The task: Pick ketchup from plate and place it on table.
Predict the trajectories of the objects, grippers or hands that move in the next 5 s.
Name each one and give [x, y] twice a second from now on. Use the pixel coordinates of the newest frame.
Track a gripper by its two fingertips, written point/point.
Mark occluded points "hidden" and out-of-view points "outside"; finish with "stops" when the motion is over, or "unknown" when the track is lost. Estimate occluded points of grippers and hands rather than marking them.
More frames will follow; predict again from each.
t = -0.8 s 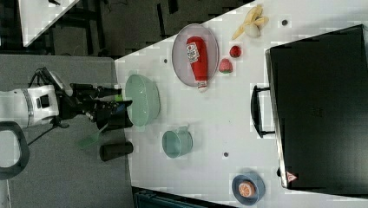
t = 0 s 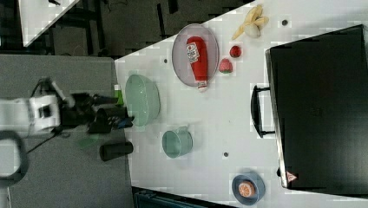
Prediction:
red ketchup bottle: [198, 61] [198, 61] [198, 61] [198, 61] [198, 62] [198, 62] [197, 62] [188, 63] [153, 68] [166, 84] [187, 103]
robot gripper: [133, 121]/[118, 100] [178, 100]/[163, 91] [189, 92]/[173, 87] [198, 82]/[181, 80] [206, 72]/[189, 71] [213, 63]/[195, 62] [210, 61]/[195, 61] [200, 61]/[185, 61] [167, 67]/[151, 67] [179, 84]/[163, 84] [200, 104]/[183, 102]

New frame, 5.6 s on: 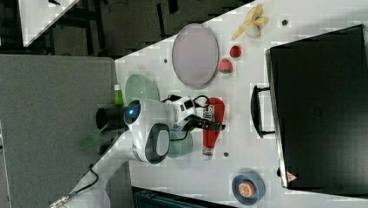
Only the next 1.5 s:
robot gripper: [225, 127]/[208, 124] [195, 119]/[177, 110] [165, 110]/[147, 95] [148, 106]/[131, 87]

